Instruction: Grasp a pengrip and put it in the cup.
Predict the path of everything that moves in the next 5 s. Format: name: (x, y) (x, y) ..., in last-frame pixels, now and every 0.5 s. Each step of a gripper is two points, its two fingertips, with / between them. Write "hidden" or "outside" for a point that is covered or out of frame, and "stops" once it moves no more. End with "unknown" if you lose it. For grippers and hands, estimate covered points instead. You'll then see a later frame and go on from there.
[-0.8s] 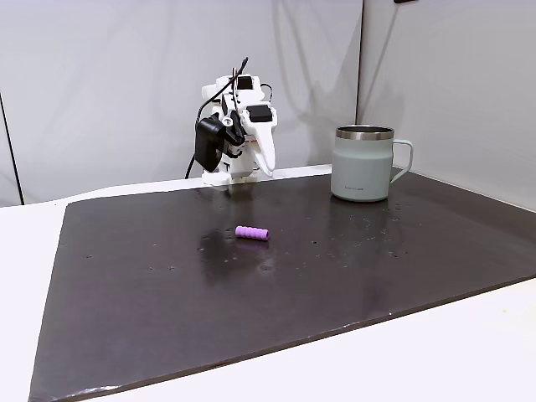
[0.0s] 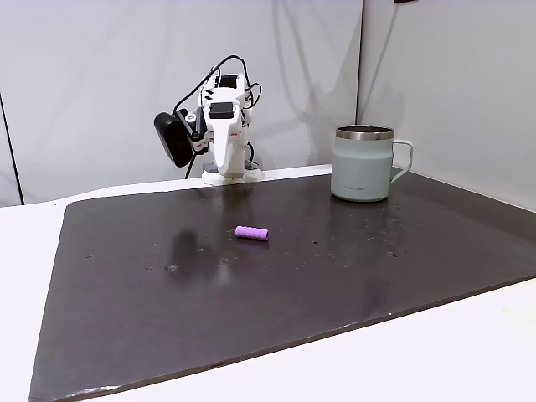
purple pen grip: (252, 233) (252, 233) (252, 233) (252, 233) (252, 233) (252, 233) (255, 230) (265, 218) (301, 174) (336, 130) (364, 95)
white robot gripper: (220, 167)/(224, 173) (191, 162)/(198, 168) (161, 157)/(173, 164) (190, 188)/(209, 190) (213, 224)/(237, 215) (238, 242)/(256, 227) (248, 237)/(258, 226) (264, 224)/(266, 216) (302, 177)/(299, 174) (341, 130)/(332, 131) (372, 93)/(358, 97)

